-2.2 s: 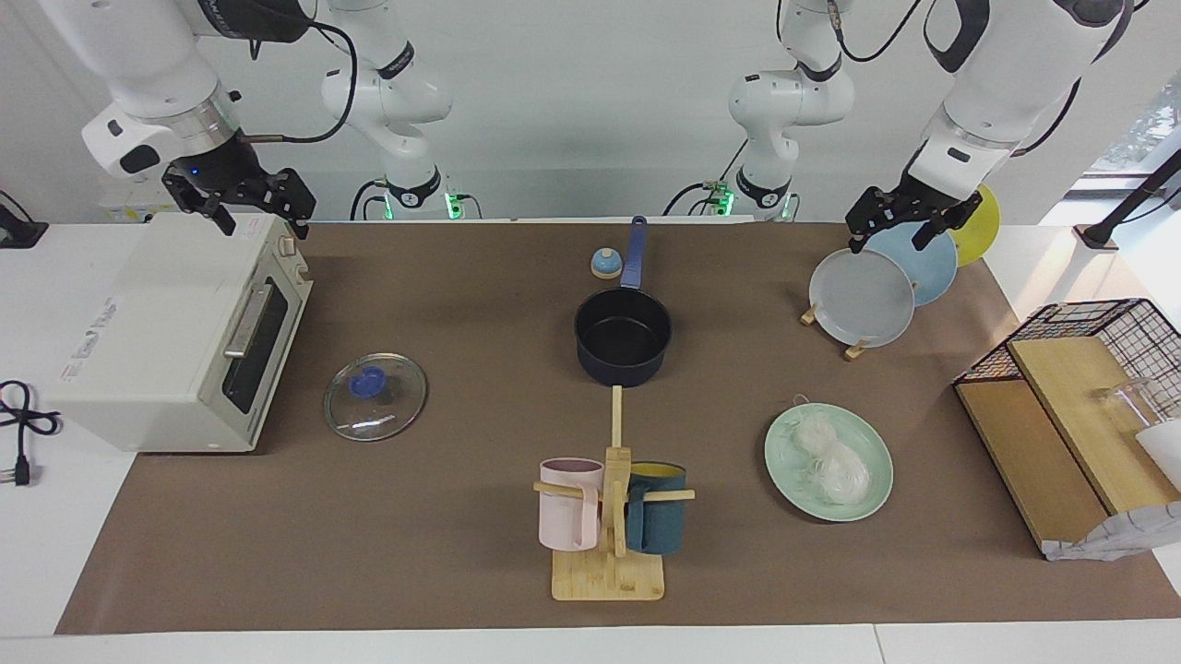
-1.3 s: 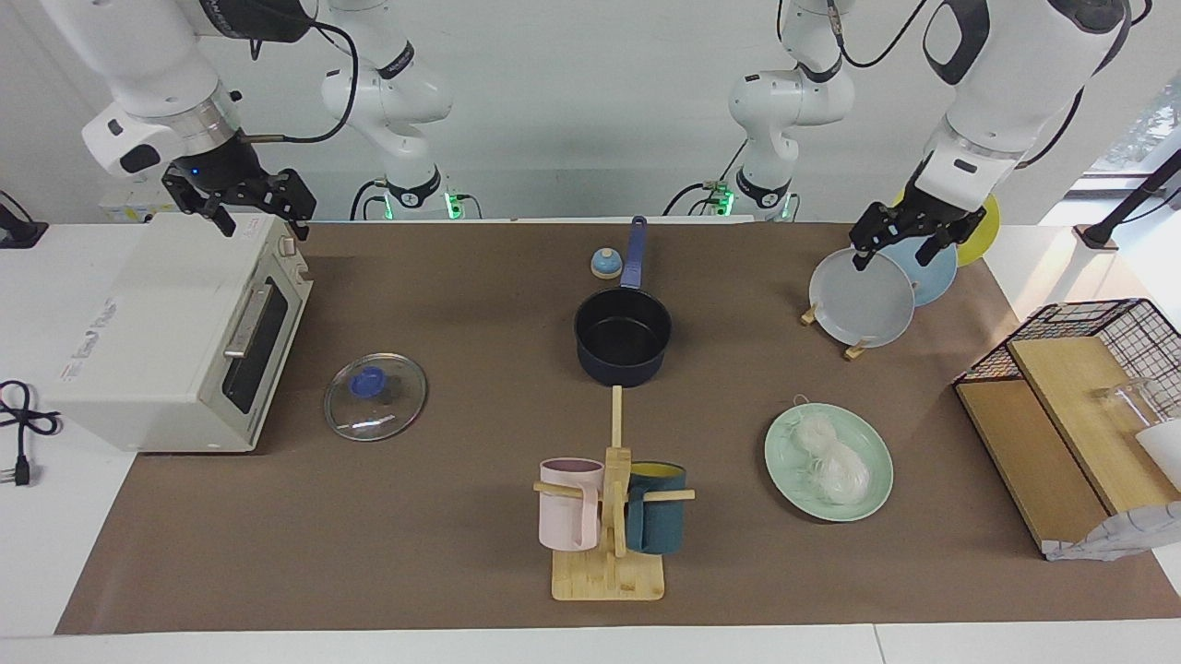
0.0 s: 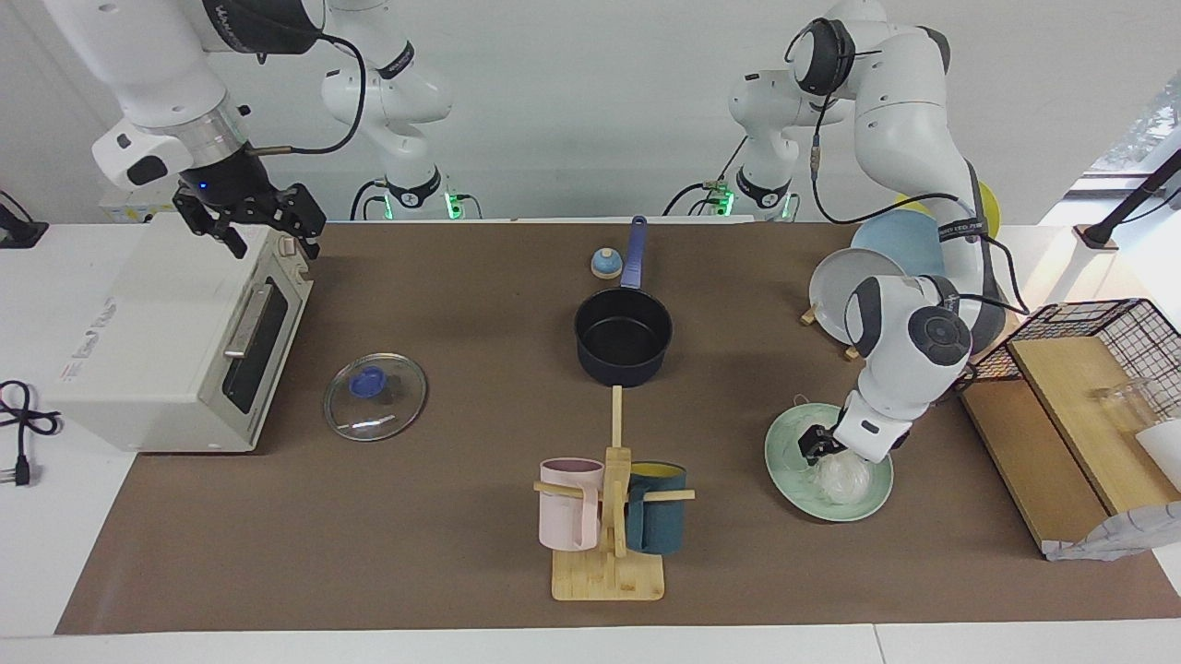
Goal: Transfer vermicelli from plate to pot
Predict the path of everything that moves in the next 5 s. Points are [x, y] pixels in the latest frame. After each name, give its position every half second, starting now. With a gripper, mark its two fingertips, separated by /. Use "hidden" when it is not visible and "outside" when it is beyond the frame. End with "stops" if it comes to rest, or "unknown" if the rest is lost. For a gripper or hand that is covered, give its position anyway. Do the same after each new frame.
white vermicelli bundle: [832, 459] [836, 463] [843, 468] [737, 310] [669, 304] [629, 312] [627, 329] [624, 339] stops
glass lid with blue knob: [376, 397] [376, 397] [376, 397] [376, 397] [376, 397] [376, 397] [376, 397] [376, 397] [376, 397] [378, 395] [405, 380]
robot's left gripper: [814, 462]/[865, 457] [830, 466]/[849, 464] [832, 435]/[845, 434] [734, 305]/[749, 303] [625, 284]/[638, 283] [618, 311]/[630, 309] [613, 329]/[626, 328] [610, 331]/[635, 329] [632, 335]/[682, 330] [735, 344]/[788, 337] [816, 293]/[873, 289]
robot's right gripper: [245, 252]/[312, 253] [271, 323]/[336, 319] [307, 383]/[366, 375] [346, 390]/[400, 381] [347, 392]/[400, 380] [345, 392]/[397, 378] [345, 391]/[392, 379] [345, 391]/[392, 379] [350, 391]/[389, 381] [352, 390]/[388, 381] [366, 376]/[404, 366]

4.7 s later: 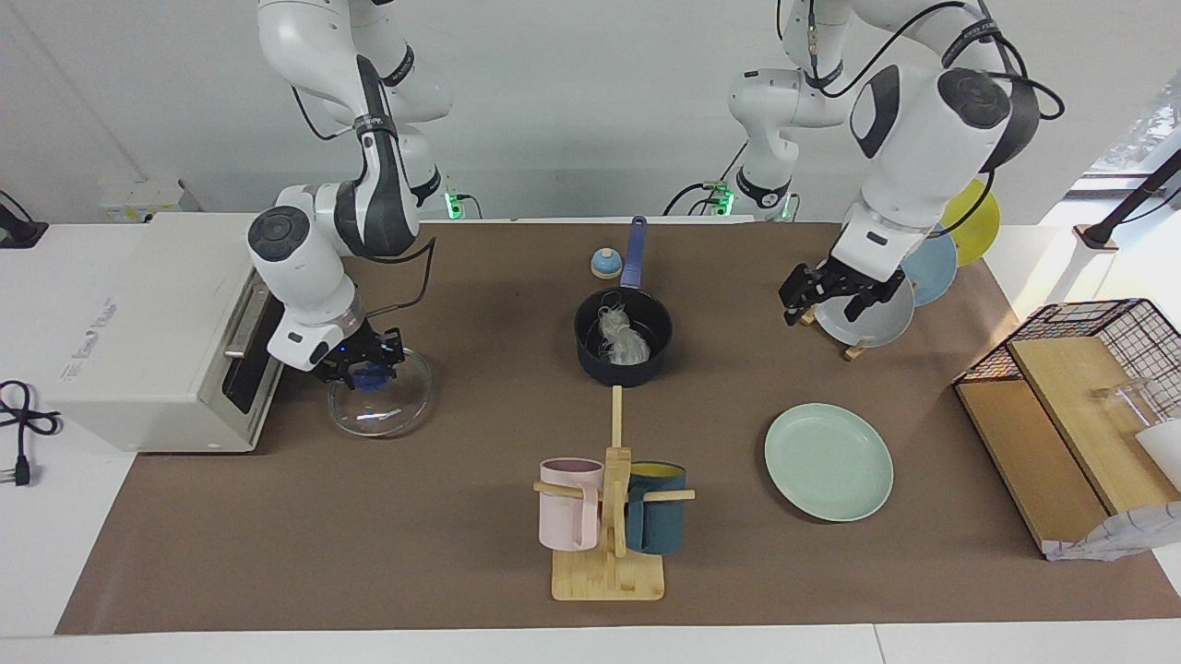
glass lid with blue knob: [380, 393] [430, 368] [508, 349] [595, 321] [623, 316] [626, 320] stops
robot's left gripper: [792, 322]/[847, 318] [822, 269]/[880, 264] [835, 232]/[896, 226] [833, 241]/[893, 235] [829, 244]/[889, 239] [827, 252]/[886, 247] stops
robot's right gripper: [354, 386]/[391, 376] [402, 360]/[441, 353] [501, 336]/[540, 333] [577, 304]/[615, 303] [608, 297]/[644, 296] [608, 307]/[643, 307] [607, 309]/[642, 309] stops

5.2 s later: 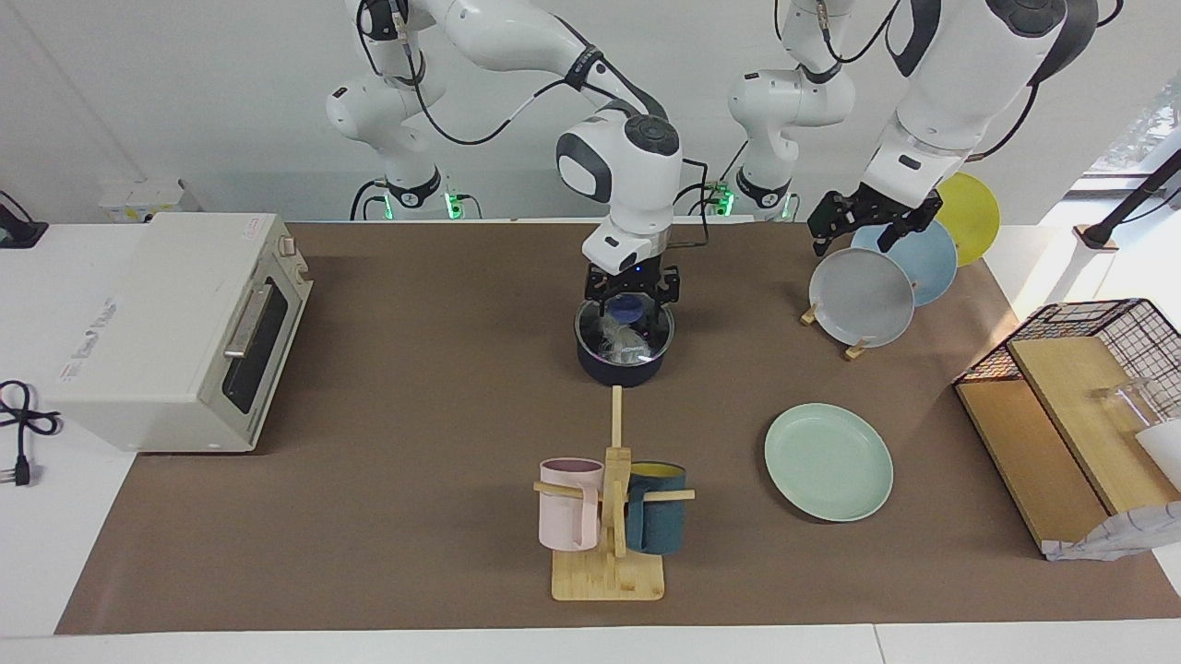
robot's right gripper: [604, 315]/[652, 316] [559, 315]/[615, 319] [427, 280]/[490, 288] [296, 225]/[364, 231] [270, 230]/[338, 233] [251, 233]/[320, 236] [245, 237]/[314, 239] [236, 236]/[305, 238] [239, 234]/[309, 235] [247, 233]/[315, 233] [250, 234]/[318, 231]

